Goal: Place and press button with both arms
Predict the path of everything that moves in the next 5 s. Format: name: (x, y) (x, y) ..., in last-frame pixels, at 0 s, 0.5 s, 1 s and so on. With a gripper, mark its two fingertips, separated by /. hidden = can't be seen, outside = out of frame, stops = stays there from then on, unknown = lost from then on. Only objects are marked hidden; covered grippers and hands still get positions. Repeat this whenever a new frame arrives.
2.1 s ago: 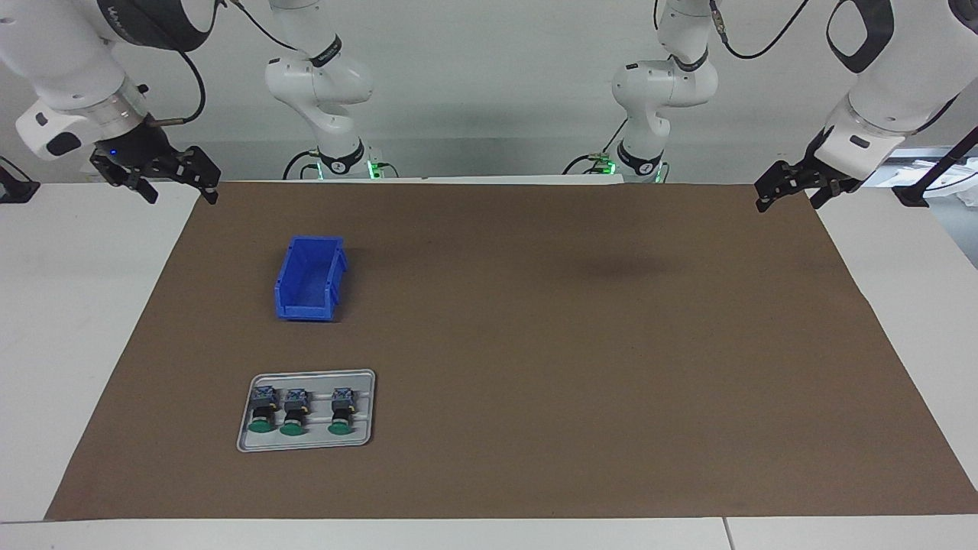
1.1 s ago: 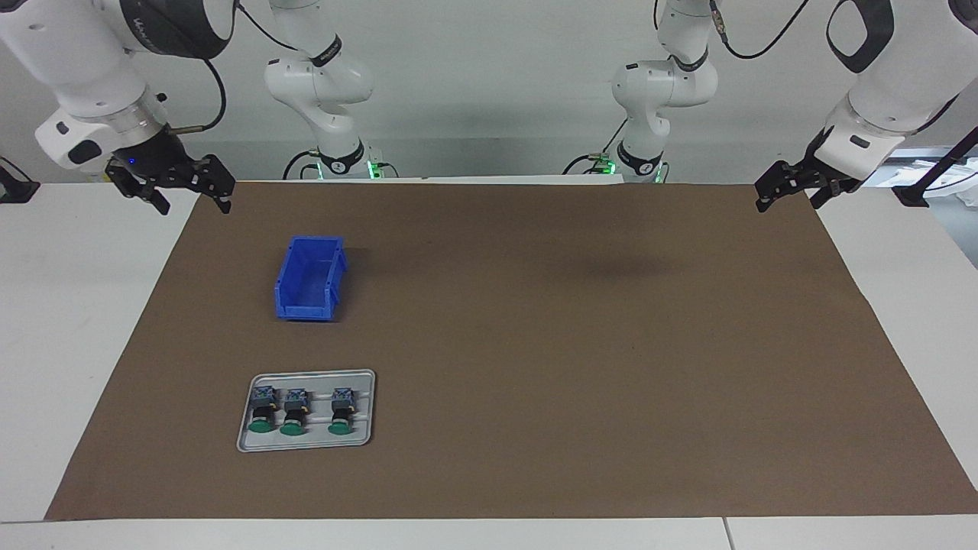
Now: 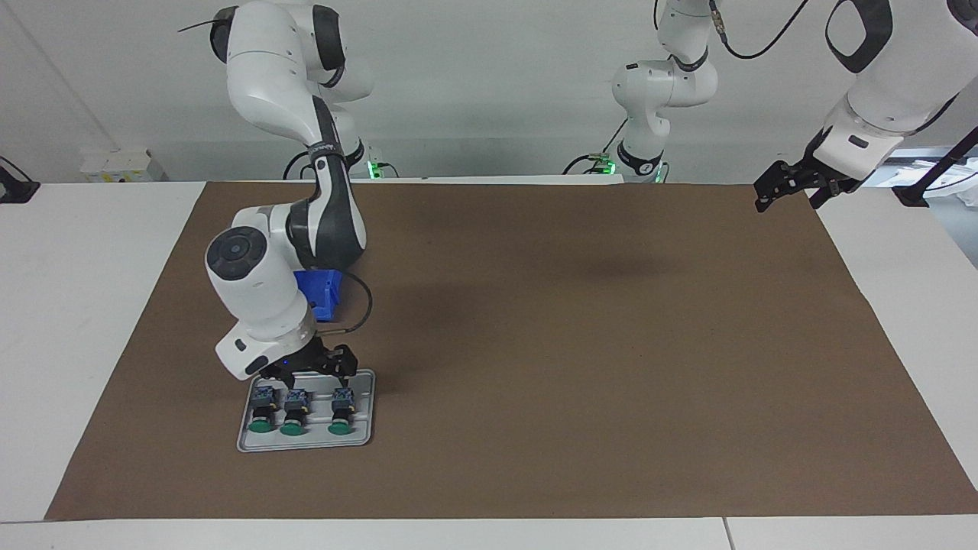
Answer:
green-capped push button: (341, 411) (341, 411) (341, 411) (340, 406) (377, 366) (429, 329) (474, 303) (497, 303) (511, 310) stops
robot's right gripper: (293, 384)/(343, 383) (313, 405)/(358, 399) (323, 410)/(359, 404) (332, 404)/(352, 401) (361, 361)/(382, 362) (441, 314)/(458, 321) (470, 297)/(481, 309) (502, 296)/(506, 311) (514, 306)/(518, 321) (515, 296)/(523, 326) (464, 282)/(478, 318)

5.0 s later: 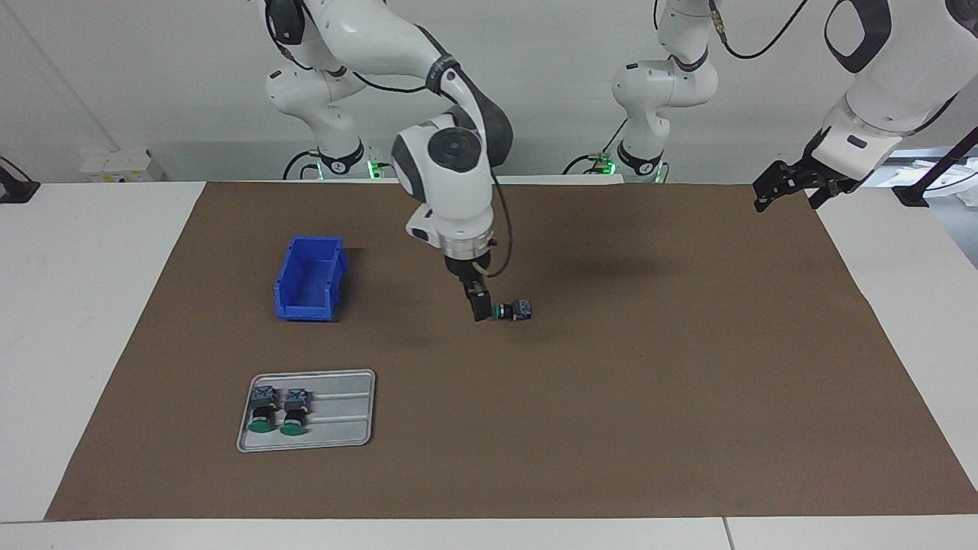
robot's left gripper: (762, 207)/(813, 202) (748, 210)/(798, 205) (709, 226)/(751, 208) (653, 245)/(681, 215) (576, 282)/(589, 244) (530, 309)/(532, 271) (507, 322)/(506, 285) (508, 330)/(507, 294) (510, 331)/(508, 296) (509, 328)/(507, 303) (508, 324)/(507, 310)
robot's right gripper: (464, 282)/(478, 318) (314, 269)/(346, 299) (187, 225)/(237, 233) (169, 212)/(221, 216) stops

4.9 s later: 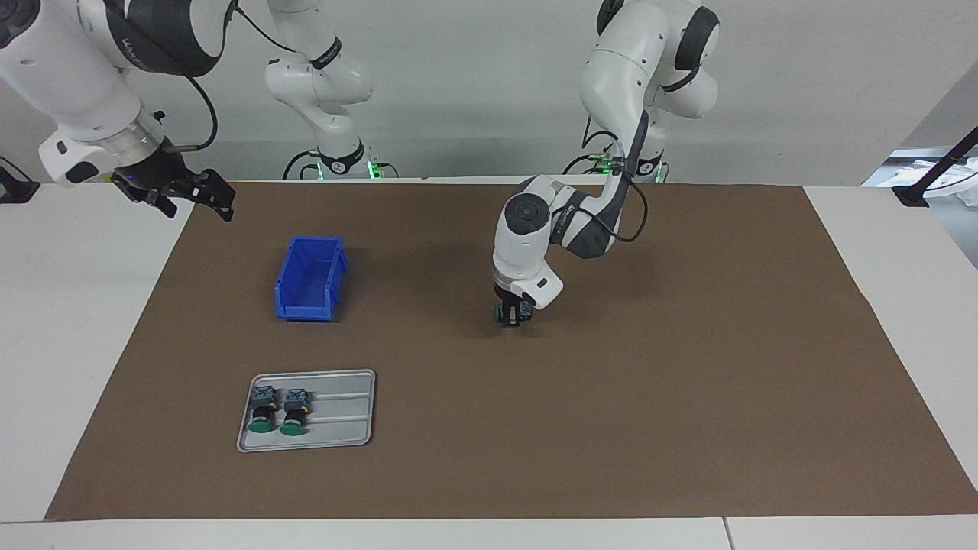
green-capped push button: (513, 312) (516, 313) (534, 316) (551, 315) (549, 318) (547, 318) (549, 315) (552, 316) (554, 319) (551, 316) (548, 314)
robot's left gripper: (508, 326)/(507, 307) (508, 324)/(508, 311) (526, 327)/(524, 314) (546, 325)/(545, 312) (546, 334)/(544, 320) (536, 327)/(533, 313) (542, 321)/(540, 307) (538, 329)/(536, 316) (550, 328)/(548, 314) stops

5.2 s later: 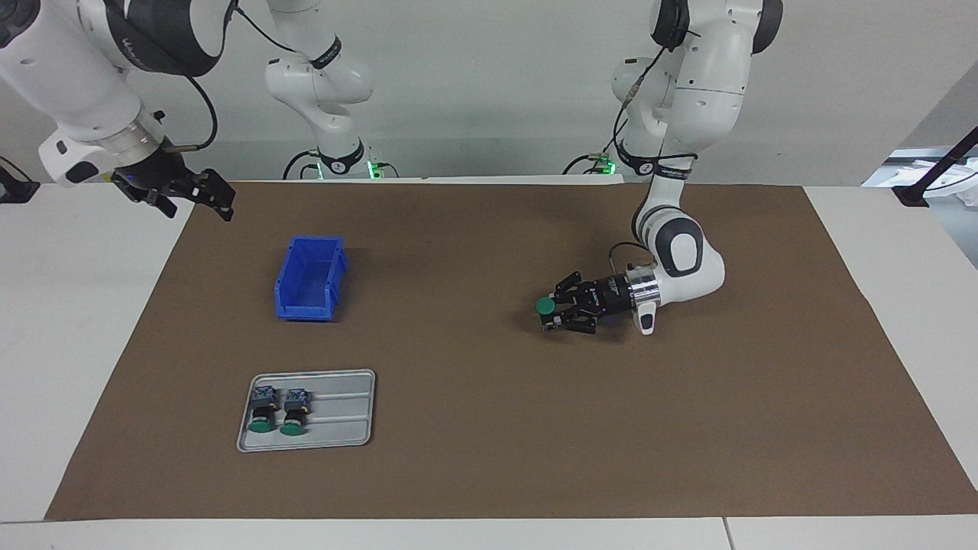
robot's left gripper: (544, 321)/(540, 308) (541, 319)/(538, 306) (535, 318)/(533, 305) (534, 318)/(531, 305) (534, 319)/(531, 305) (534, 321)/(531, 304) (536, 326)/(531, 304) (542, 331)/(533, 297) (542, 331)/(534, 297) (550, 332)/(541, 298) (566, 330)/(558, 296)

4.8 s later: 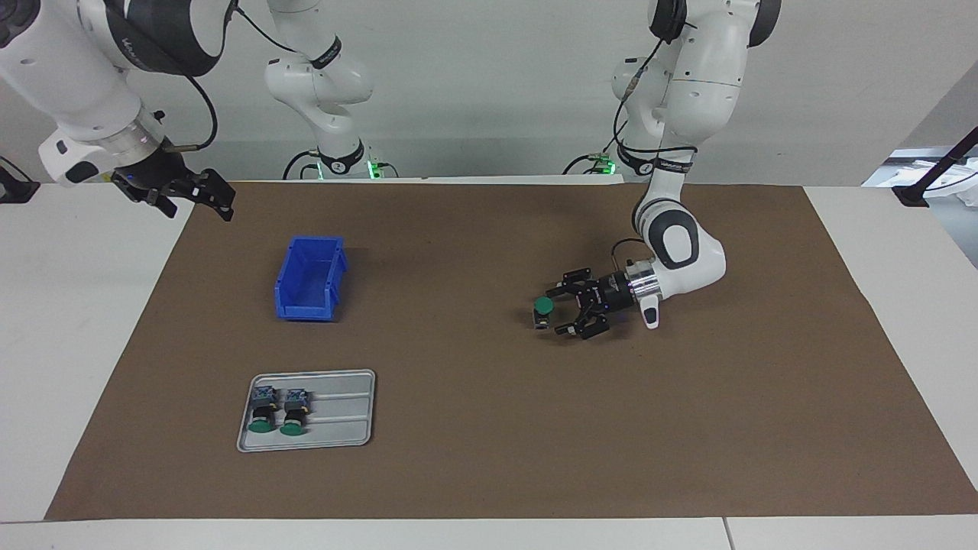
robot's left gripper: (558, 332)/(549, 298) (587, 326)/(579, 292) (620, 315)/(615, 284) (631, 306)/(636, 278) (641, 302)/(659, 277) (614, 294)/(641, 278) (578, 293)/(587, 290) (554, 302)/(555, 302) (551, 308)/(551, 308) stops

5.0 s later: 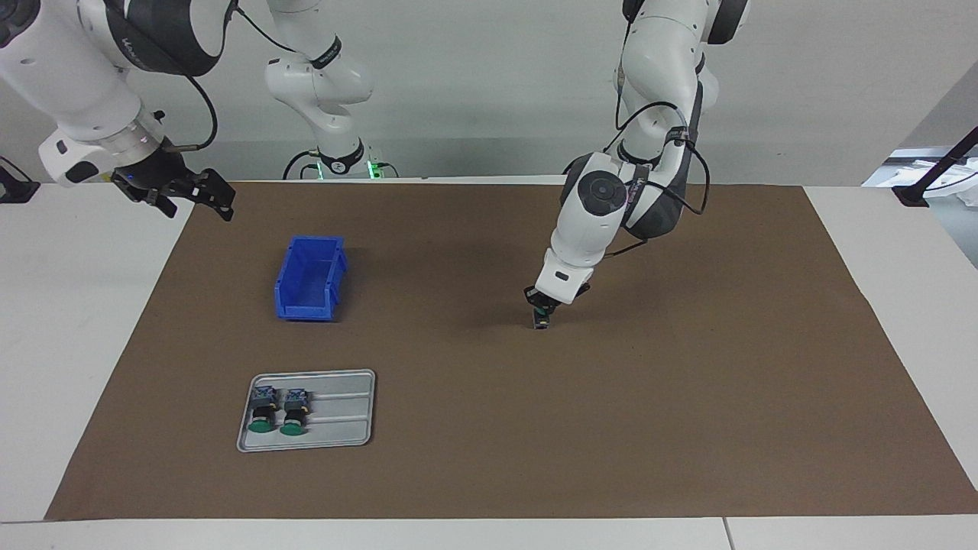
robot's left gripper: (548, 311)/(549, 311) (548, 312)/(549, 312) (558, 311)/(585, 303) (627, 302)/(667, 291) (707, 274)/(749, 267) (742, 225)/(787, 217) (756, 217)/(803, 209) (763, 217)/(809, 208) stops

